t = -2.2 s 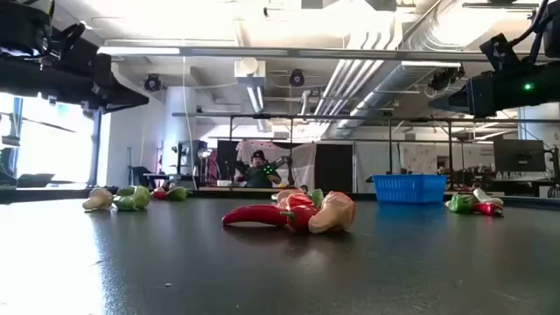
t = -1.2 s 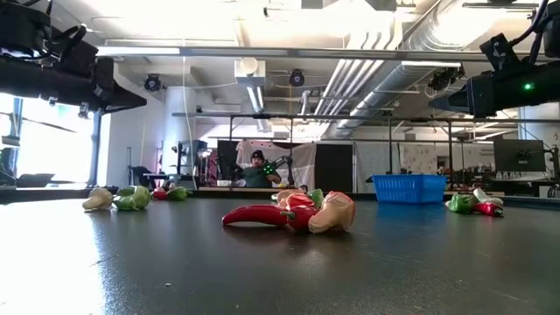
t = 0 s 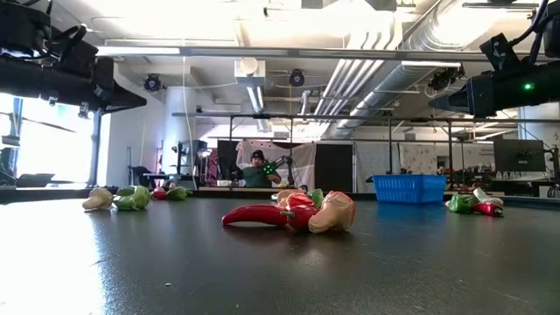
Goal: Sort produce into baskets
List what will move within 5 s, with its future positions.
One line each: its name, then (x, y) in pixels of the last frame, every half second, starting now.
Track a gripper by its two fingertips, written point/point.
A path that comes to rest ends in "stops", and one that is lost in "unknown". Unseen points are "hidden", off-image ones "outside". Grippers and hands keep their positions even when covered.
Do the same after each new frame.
green bell pepper 1: (462, 204) (462, 204) (462, 204) (462, 204) (462, 204) (462, 204) (462, 204) (457, 203) (434, 196) (398, 180) (289, 126)
red chili pepper: (487, 209) (487, 209) (487, 209) (487, 209) (487, 209) (487, 209) (487, 209) (484, 209) (473, 209) (465, 208) (465, 208)
right gripper: (429, 103)/(430, 106) (426, 95)/(428, 98) (451, 3)/(453, 6) (431, 15)/(433, 18) (414, 78)/(422, 86) (429, 137)/(446, 149) (450, 187)/(475, 187) (449, 205)/(468, 201) (431, 201)/(444, 198) (398, 187)/(406, 184) (287, 131)/(296, 130)

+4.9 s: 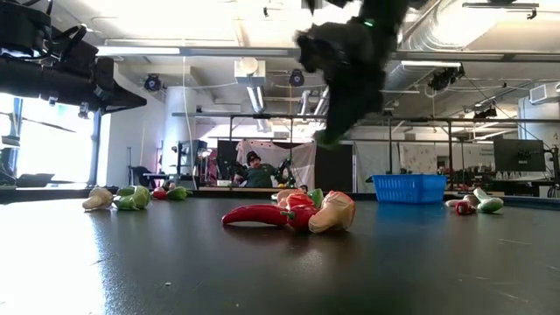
green bell pepper 1: (326, 138) (178, 88) hidden hidden hidden hidden hidden hidden hidden hidden hidden
right gripper: (326, 144)/(333, 142) (138, 81)/(147, 84) (0, 35)/(0, 42) outside outside outside (94, 126)/(105, 133) (140, 170)/(147, 174) (202, 177)/(209, 181) (236, 166)/(246, 172) (242, 164)/(251, 174)

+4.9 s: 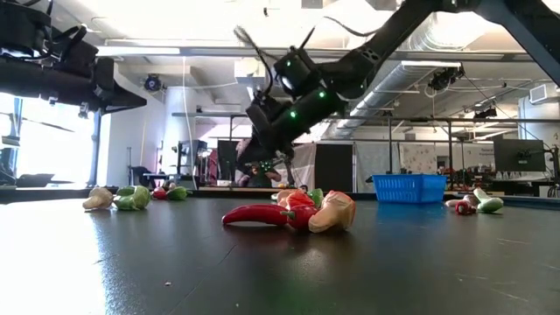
green bell pepper 2: hidden hidden hidden hidden hidden (221, 147) (87, 46) hidden hidden hidden hidden
right gripper: (237, 162)/(246, 172) (262, 172)/(273, 179) (287, 183)/(300, 186) (305, 194)/(321, 194) (302, 198)/(312, 198) (217, 151)/(226, 151) (80, 49)/(90, 55) outside outside outside (72, 104)/(89, 113)

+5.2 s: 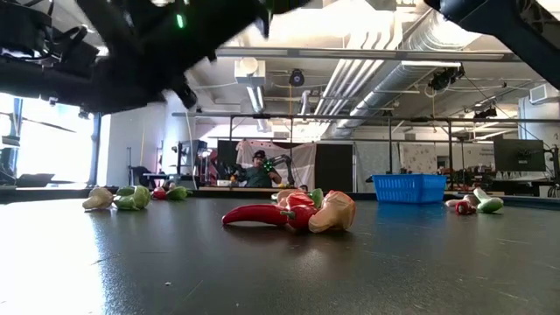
green bell pepper 3: (177, 193) (177, 193) (177, 193) (177, 193) (177, 193) (177, 193) (180, 193) (131, 127) (45, 68) hidden hidden
left gripper: (146, 101)/(146, 104) (146, 100)/(146, 103) (151, 88)/(150, 91) (161, 130)/(160, 130) (172, 172)/(169, 170) (179, 191)/(176, 188) (180, 200)/(178, 197) (126, 136)/(136, 133) (37, 79)/(56, 80) outside outside
right gripper: (72, 104)/(89, 113) (169, 138)/(175, 143) (273, 151)/(279, 155) (296, 145)/(301, 149) (319, 138)/(324, 143) (320, 138)/(325, 143) (320, 139)/(325, 144) (320, 140)/(325, 144) (321, 140)/(325, 144) (322, 142)/(326, 146) (324, 144)/(327, 148)

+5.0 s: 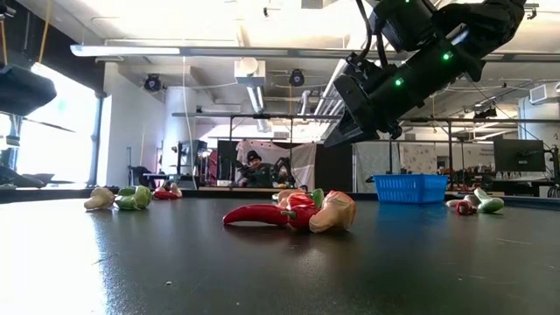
green bell pepper 4: (128, 195) (128, 195) (128, 195) (128, 195) (128, 195) (125, 194) (78, 139) hidden hidden hidden hidden
left gripper: outside (0, 77)/(18, 82) (106, 161)/(122, 159) (119, 182)/(136, 180) (126, 193)/(140, 190) (122, 202)/(134, 199) (75, 147)/(86, 144) outside outside outside (22, 45)/(32, 52)
right gripper: (324, 144)/(327, 148) (324, 144)/(327, 148) (325, 161)/(329, 165) (315, 163)/(319, 167) (315, 163)/(319, 167) (315, 164)/(319, 168) (315, 164)/(319, 168) (316, 165)/(320, 169) (315, 165)/(319, 169) (312, 164)/(317, 168) (307, 162)/(313, 166)

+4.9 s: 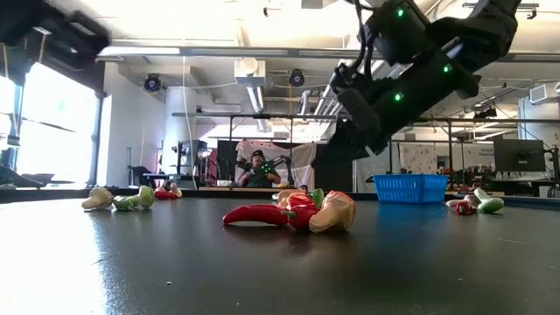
green bell pepper 5: hidden hidden hidden hidden hidden hidden (283, 204) (276, 204) (263, 205) stops
left gripper: (0, 39)/(13, 46) (109, 67)/(106, 77) (173, 101)/(152, 122) (186, 97)/(157, 118) (189, 99)/(158, 117) (195, 104)/(160, 117) (199, 113)/(160, 120) (195, 118)/(158, 123) stops
right gripper: (311, 164)/(316, 168) (295, 155)/(301, 160) (275, 179)/(297, 179) (283, 196)/(304, 198) (285, 200)/(302, 200) (259, 172)/(268, 174) (238, 146)/(250, 153) (266, 182)/(288, 187) (265, 199)/(285, 202) (254, 199)/(280, 200) (246, 211)/(270, 211)

